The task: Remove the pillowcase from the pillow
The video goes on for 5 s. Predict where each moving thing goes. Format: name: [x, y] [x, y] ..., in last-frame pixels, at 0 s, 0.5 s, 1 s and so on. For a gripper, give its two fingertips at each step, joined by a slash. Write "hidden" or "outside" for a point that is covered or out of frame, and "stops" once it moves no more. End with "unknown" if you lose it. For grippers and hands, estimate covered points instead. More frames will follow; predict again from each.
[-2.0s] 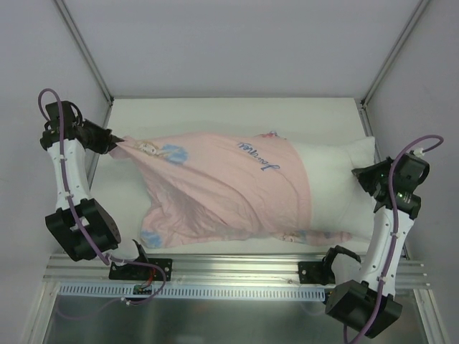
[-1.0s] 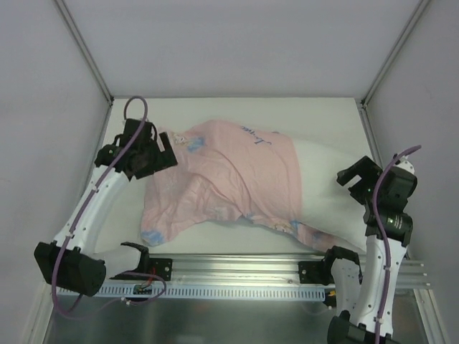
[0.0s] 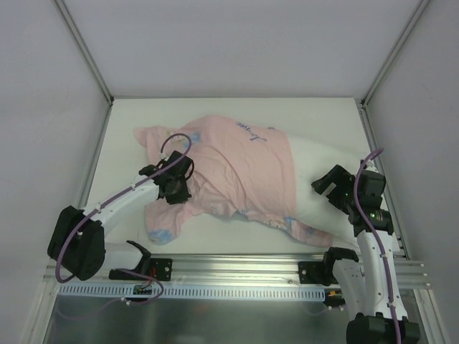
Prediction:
pink pillowcase: [219, 175] [222, 171] [225, 168] [220, 174] [208, 183] [190, 189] [180, 192] [177, 193] [175, 194] [162, 192] [162, 192]
white pillow: [278, 181] [279, 178] [282, 174] [284, 174] [281, 180] [271, 182] [266, 183] [265, 184] [261, 186] [235, 182] [234, 182]
robot's left gripper: [184, 200]/[184, 200] [171, 185]/[171, 185] [167, 164]/[168, 164] [127, 163]/[127, 163] [114, 162]/[114, 161] [140, 168]/[158, 152] [158, 159]/[179, 146] [169, 153]/[188, 140] [182, 156]/[182, 155] [134, 146]/[134, 145] [147, 147]/[148, 146]
robot's right gripper: [313, 184]/[331, 197] [313, 186]/[332, 198] [335, 168]/[335, 168] [347, 173]/[347, 173] [354, 168]/[354, 168] [304, 164]/[328, 172] [316, 154]/[345, 161] [294, 140]/[318, 147] [301, 149]/[301, 149] [365, 149]/[365, 149] [294, 141]/[316, 151]

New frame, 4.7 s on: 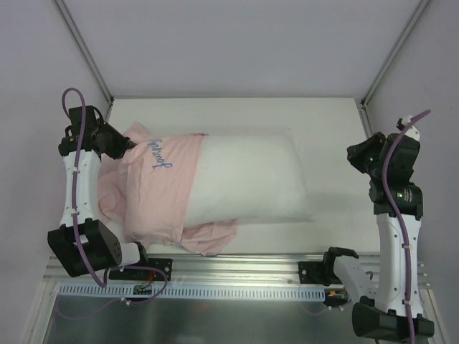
pink pillowcase: [156, 191] [165, 192] [170, 195] [176, 192] [173, 191] [175, 193] [193, 200] [197, 202] [192, 201] [192, 202] [185, 205]
white pillow: [223, 180] [239, 183] [245, 184] [263, 183] [258, 185] [254, 182] [276, 190] [280, 190] [282, 189] [287, 192] [287, 193]
robot's left gripper: [136, 146]/[137, 145] [153, 147]/[154, 147] [164, 152]/[165, 151] [167, 149]/[167, 149] [132, 150]/[132, 149] [161, 146]/[162, 145] [195, 160]/[196, 160] [193, 162]/[194, 162] [186, 161]/[187, 160] [164, 154]/[164, 153] [142, 153]/[143, 153]
robot's right gripper: [350, 148]/[350, 148] [286, 139]/[306, 151] [281, 144]/[281, 145] [316, 150]/[316, 150] [340, 156]/[340, 156] [303, 134]/[319, 144] [306, 148]/[330, 158] [323, 146]/[346, 157] [327, 150]/[327, 150] [338, 160]/[338, 160] [338, 161]/[339, 161]

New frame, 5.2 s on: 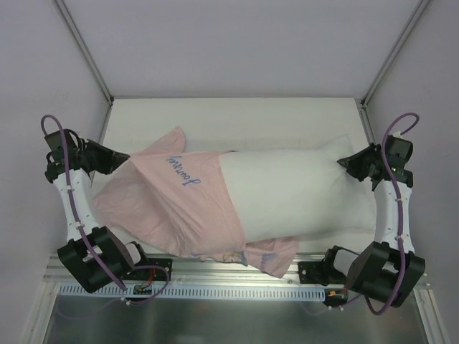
pink pillowcase: [183, 206] [189, 202] [190, 200] [189, 200] [184, 199] [184, 188] [183, 178] [174, 182] [172, 187] [171, 191] [167, 193]
white pillow: [287, 194] [290, 193] [292, 192] [291, 193] [287, 194] [286, 189] [292, 184] [304, 193] [317, 202] [322, 208] [318, 209]
robot's left gripper: [127, 155]/[127, 155] [117, 152]/[117, 152] [169, 201]/[188, 189] [173, 219]/[189, 208] [181, 196]/[181, 196] [170, 178]/[170, 178] [136, 166]/[136, 166] [123, 159]/[123, 159] [108, 160]/[108, 160] [96, 160]/[96, 159] [126, 168]/[143, 152]
robot's right gripper: [341, 162]/[341, 162] [358, 166]/[358, 166] [351, 150]/[370, 170] [312, 181]/[336, 192] [302, 189]/[328, 194] [315, 181]/[315, 181] [344, 177]/[344, 177] [357, 177]/[357, 178] [363, 185]/[363, 185] [362, 180]/[362, 180] [319, 157]/[345, 165]

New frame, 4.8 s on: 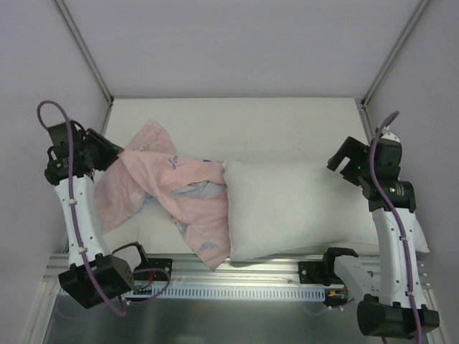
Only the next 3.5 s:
pink pillowcase: [166, 192] [168, 195] [171, 196] [179, 198] [168, 174] [160, 162] [165, 171] [159, 171]
white pillow: [318, 209] [318, 209] [321, 202] [329, 184] [313, 160] [310, 158] stops
robot's left gripper: [117, 155]/[121, 149] [152, 174]/[174, 164] [172, 186]/[194, 181] [182, 173]/[183, 173] [135, 137]/[135, 137] [134, 121]/[138, 118] [163, 135]/[184, 126] [152, 181]/[174, 175]
robot's right gripper: [332, 161]/[355, 174] [274, 170]/[301, 164] [268, 181]/[268, 181] [297, 154]/[297, 154] [302, 115]/[302, 115] [280, 103]/[298, 109] [279, 111]/[304, 117] [294, 169]/[321, 170]

